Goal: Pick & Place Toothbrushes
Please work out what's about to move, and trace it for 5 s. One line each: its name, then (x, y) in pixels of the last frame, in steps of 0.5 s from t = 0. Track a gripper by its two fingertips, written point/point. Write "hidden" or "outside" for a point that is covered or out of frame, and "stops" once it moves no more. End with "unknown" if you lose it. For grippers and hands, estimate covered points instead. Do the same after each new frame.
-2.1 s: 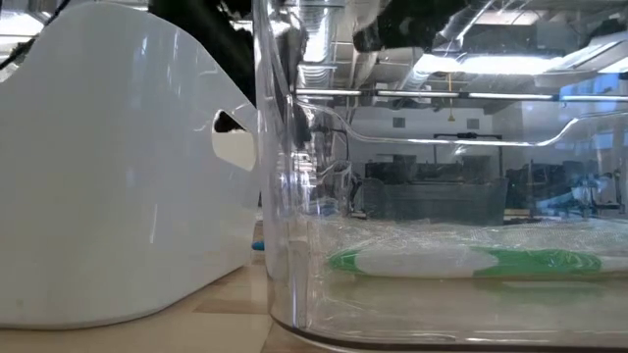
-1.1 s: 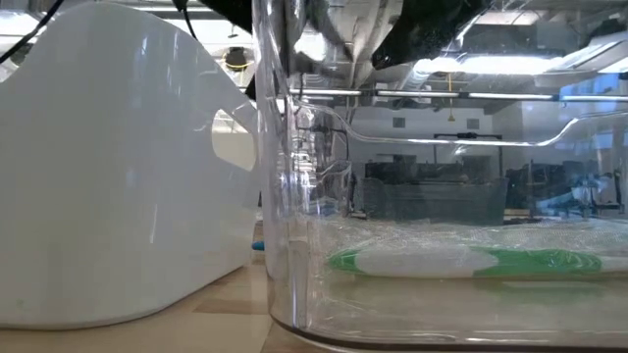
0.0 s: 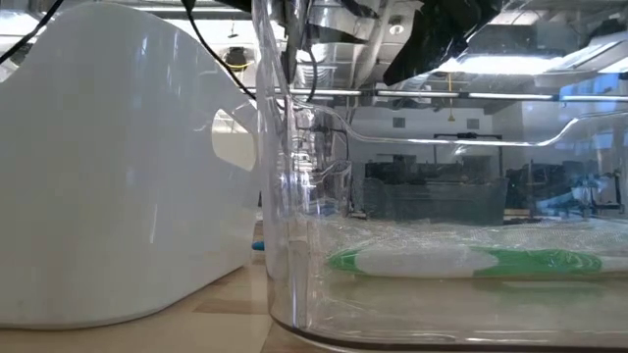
robot's left gripper: (366, 43)/(374, 24) (321, 122)/(334, 109) (314, 197)/(329, 188) (314, 193)/(328, 184) (311, 187)/(325, 178) (310, 206)/(325, 198) (308, 209)/(322, 202) (307, 210)/(322, 203) (306, 209)/(321, 202) (306, 210)/(320, 204) (305, 220)/(319, 214)

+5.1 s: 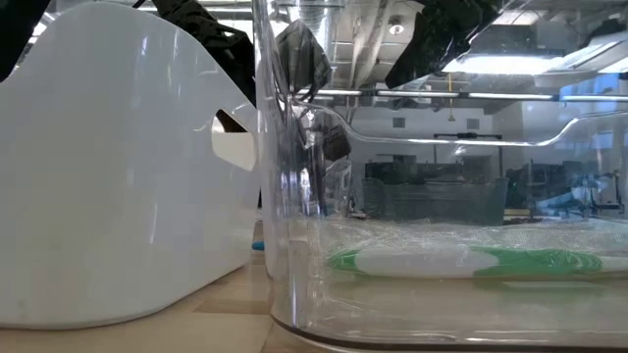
robot's left gripper: (306, 219)/(320, 213) (308, 222)/(324, 215) (309, 222)/(325, 215) (308, 215)/(323, 209) (309, 206)/(324, 202) (306, 206)/(320, 204) (314, 188)/(328, 184) (332, 96)/(342, 90) (296, 173)/(301, 173) stops
robot's right gripper: (386, 84)/(387, 86) (386, 84)/(387, 86) (386, 84)/(387, 86) (386, 84)/(387, 86) (386, 84)/(387, 86) (386, 83)/(387, 87) (386, 83)/(387, 87) (386, 84)/(387, 87) (380, 82)/(380, 83) (354, 25)/(350, 31) (369, 6)/(367, 15)

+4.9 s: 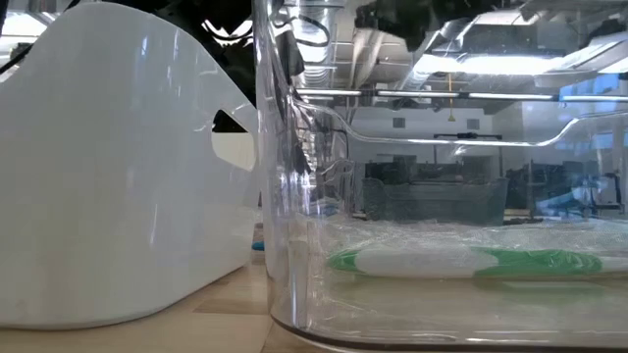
wrapped orange toothbrush: hidden hidden hidden hidden (329, 216) (327, 211) (326, 206) (318, 123) (271, 46) (107, 4) (114, 12)
robot's left gripper: (301, 171)/(299, 172) (292, 189)/(290, 190) (262, 217)/(259, 220) (257, 221)/(254, 224) (255, 223)/(254, 224) (250, 234)/(249, 235) (254, 217)/(254, 217) (258, 160)/(258, 160) (220, 91)/(219, 90) outside (22, 82)/(14, 80)
robot's right gripper: (361, 14)/(359, 23) (374, 13)/(372, 22) (371, 24)/(370, 33) (371, 27)/(370, 35) (371, 26)/(370, 35) (371, 26)/(370, 35) (371, 26)/(370, 34) (371, 23)/(370, 32) (375, 37)/(373, 45) stops

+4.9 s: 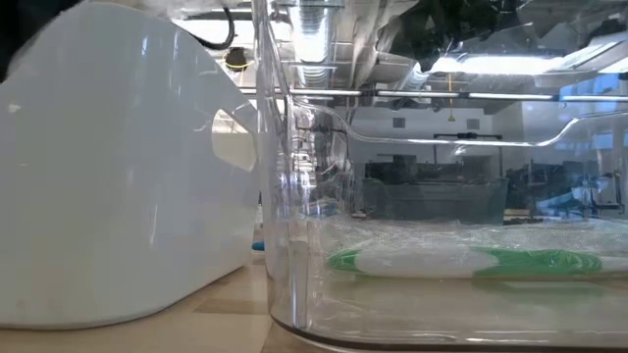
wrapped orange toothbrush: (113, 10) (126, 26) (157, 51) hidden hidden hidden hidden hidden hidden hidden hidden
robot's left gripper: (34, 80)/(25, 78) (21, 89)/(13, 88) (33, 118)/(27, 117) (39, 131)/(34, 131) (34, 178)/(24, 177) (54, 177)/(15, 173) (59, 174)/(13, 166) (112, 49)/(71, 18) outside outside (229, 9)/outside
robot's right gripper: (375, 37)/(373, 46) (375, 37)/(373, 46) (374, 37)/(373, 46) (374, 37)/(373, 46) (374, 34)/(372, 43) (374, 34)/(372, 43) (374, 34)/(372, 43) (374, 33)/(372, 42) (407, 96)/(404, 103) (424, 169)/(418, 171) (447, 237)/(439, 236)

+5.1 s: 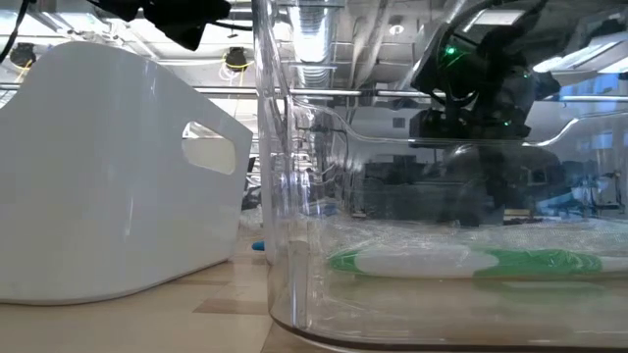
wrapped orange toothbrush: hidden hidden hidden (405, 180) (355, 94) (289, 70) (229, 39) (201, 4) (156, 15) (105, 29) (85, 44)
robot's left gripper: (230, 8)/outside (231, 6)/outside (231, 6)/outside (228, 7)/outside outside outside outside outside outside outside outside
robot's right gripper: (448, 242)/(440, 241) (445, 245)/(442, 244) (450, 238)/(448, 238) (429, 194)/(428, 194) (380, 108)/(379, 108) (328, 78)/(328, 78) (270, 62)/(270, 62) outside outside outside (92, 50)/(93, 52)

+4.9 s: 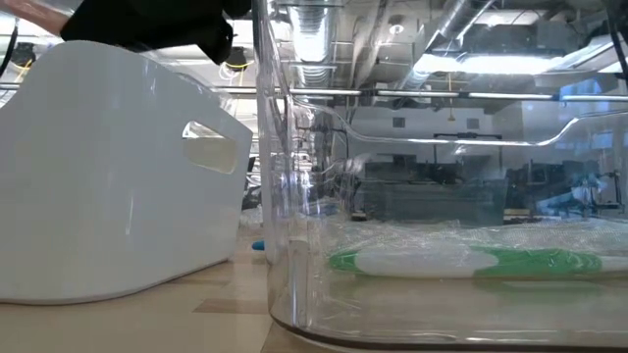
white plastic basket: (112, 181) (112, 181) (139, 188) stops
clear plastic bin: (446, 186) (446, 186) (451, 186) (465, 186) (469, 186) (478, 186) stops
wrapped green toothbrush: (478, 262) (478, 262) (482, 262) (495, 262) (498, 262) (505, 263) stops
wrapped orange toothbrush: (83, 37) (93, 71) (93, 126) hidden hidden hidden hidden hidden hidden hidden hidden
robot's right gripper: (89, 47)/(91, 49) (121, 86)/(122, 88) (114, 146)/(115, 147) (137, 183)/(139, 184) (143, 188)/(150, 190) (146, 141)/(160, 151) (237, 78)/(235, 93) (338, 126)/(330, 129) (339, 115)/(333, 120) (370, 132)/(365, 136) (391, 205)/(386, 204)

